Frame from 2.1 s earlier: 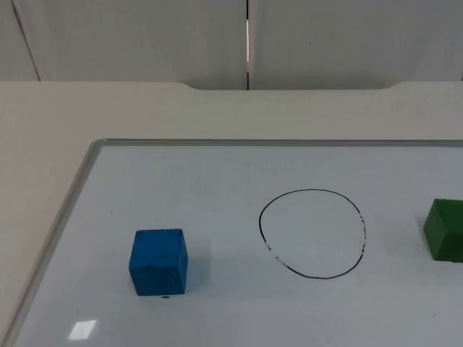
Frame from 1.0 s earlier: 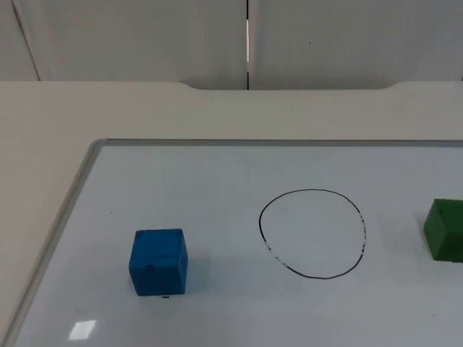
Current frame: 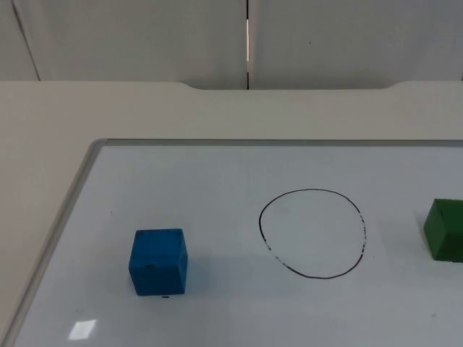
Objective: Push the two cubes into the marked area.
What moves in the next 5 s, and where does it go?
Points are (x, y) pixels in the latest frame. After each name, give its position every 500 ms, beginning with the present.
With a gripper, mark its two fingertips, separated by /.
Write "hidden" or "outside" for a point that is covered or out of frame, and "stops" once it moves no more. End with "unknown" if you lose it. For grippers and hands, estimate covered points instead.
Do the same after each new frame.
blue cube: (158, 262) (158, 262) (158, 262) (158, 262) (158, 262) (158, 262) (165, 260) (180, 257) (195, 253) (211, 249) (219, 249)
robot's left gripper: outside (16, 231)/(16, 231) (81, 261)/(81, 261) (95, 273)/(95, 273) (101, 276)/(101, 276) (121, 268)/(121, 268) (130, 276)/(130, 276) (151, 255)/(151, 255) (157, 272)/(157, 272) (181, 255)/(181, 255) (180, 247)/(180, 247)

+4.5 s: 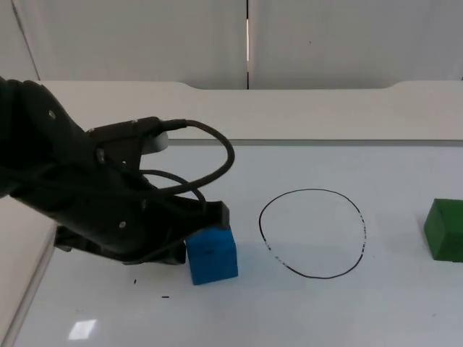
blue cube: (211, 249) (219, 249) (228, 248) (239, 242) (251, 235) (254, 234) (268, 231) (280, 227) (286, 227) (292, 227) (299, 224)
robot's left gripper: (181, 255)/(181, 255) (180, 247)/(180, 247) (205, 257)/(205, 257) (210, 254)/(210, 254) (223, 245)/(223, 245) (228, 254)/(228, 254) (243, 247)/(243, 247) (254, 230)/(254, 230) (262, 229)/(262, 229) (266, 223)/(266, 223) (275, 217)/(275, 217)

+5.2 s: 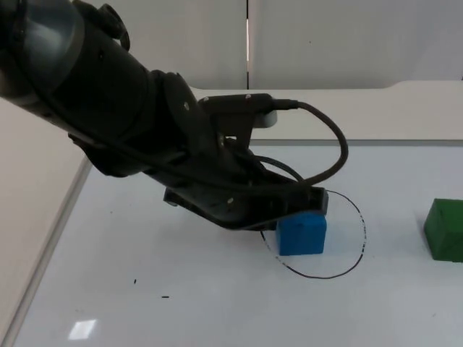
robot's left gripper: (276, 221)/(276, 221) (200, 159)/(200, 159) (108, 54)/(108, 54) outside outside outside outside outside outside outside outside

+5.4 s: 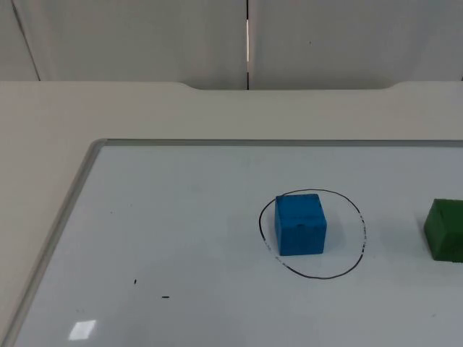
green cube: (452, 230) (452, 230) (452, 230) (452, 230) (452, 230) (452, 230) (446, 230) (436, 230) (426, 230) (418, 228) (416, 227)

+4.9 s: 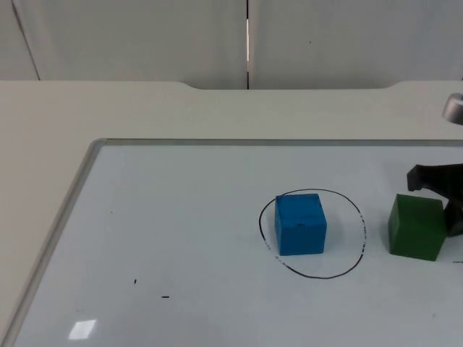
green cube: (417, 227) (411, 226) (386, 226) (375, 227) (364, 227) (359, 227) (354, 226) (351, 225) stops
robot's right gripper: outside (456, 224)/(456, 224) (435, 226)/(435, 226) (432, 239)/(432, 239) (408, 237)/(408, 237) (402, 237)/(402, 237) (398, 238)/(398, 238) (391, 233)/(391, 233) (390, 226)/(390, 226) (389, 219)/(389, 219) (389, 221)/(389, 221)

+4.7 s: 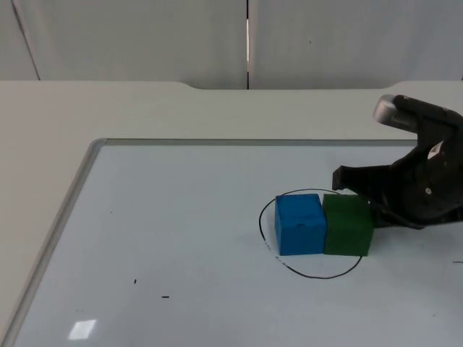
blue cube: (300, 224) (300, 224) (291, 225) (285, 226) stops
green cube: (348, 225) (348, 225) (337, 228) (331, 229) stops
robot's right gripper: (389, 218)/(389, 218) (389, 217)/(389, 217) (374, 225)/(374, 225) (414, 224)/(414, 224) outside outside outside outside outside outside outside

